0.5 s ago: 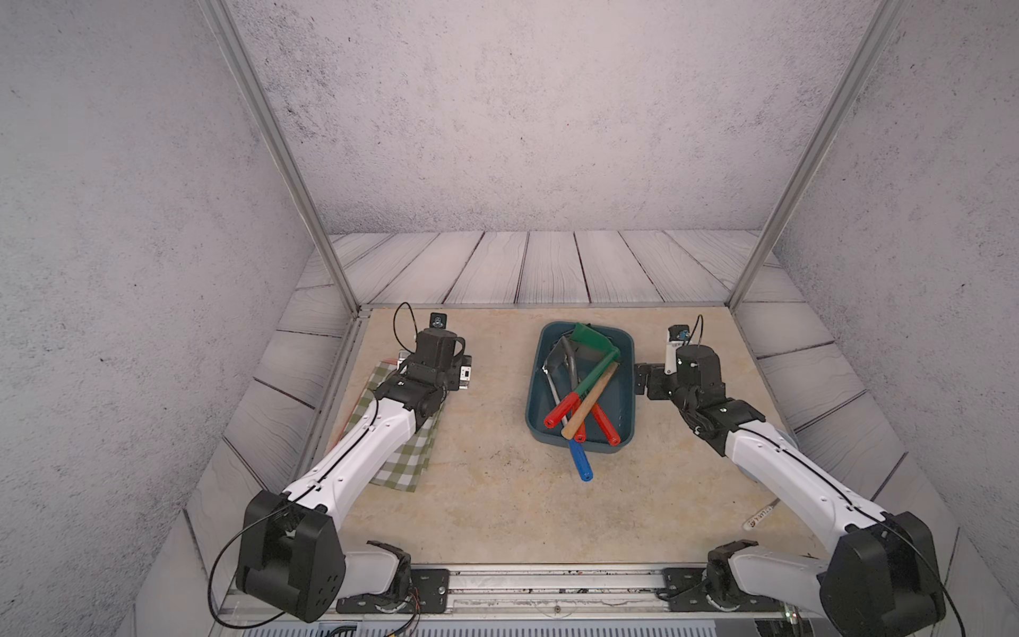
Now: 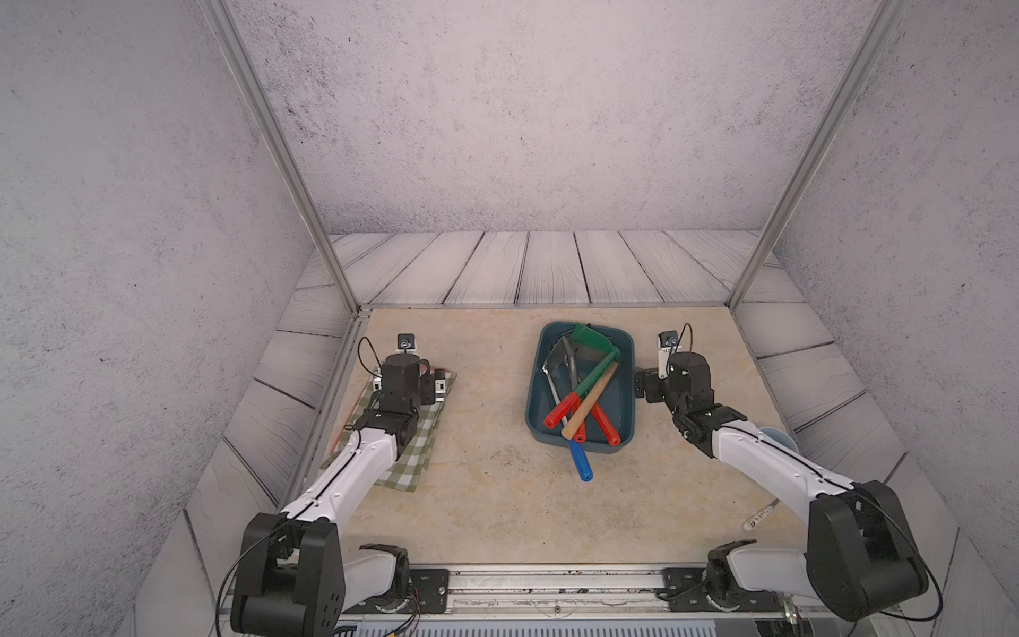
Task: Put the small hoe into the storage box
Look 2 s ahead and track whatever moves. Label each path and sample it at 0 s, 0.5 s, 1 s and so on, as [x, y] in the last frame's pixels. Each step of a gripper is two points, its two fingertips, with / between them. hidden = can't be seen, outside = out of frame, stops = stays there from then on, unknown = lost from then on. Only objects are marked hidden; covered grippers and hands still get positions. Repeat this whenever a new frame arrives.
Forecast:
robot's left gripper: [391, 374]/[434, 372] [385, 393]/[426, 392] stops
robot's right gripper: [638, 369]/[679, 364] [660, 388]/[703, 388] [666, 388]/[708, 391] stops

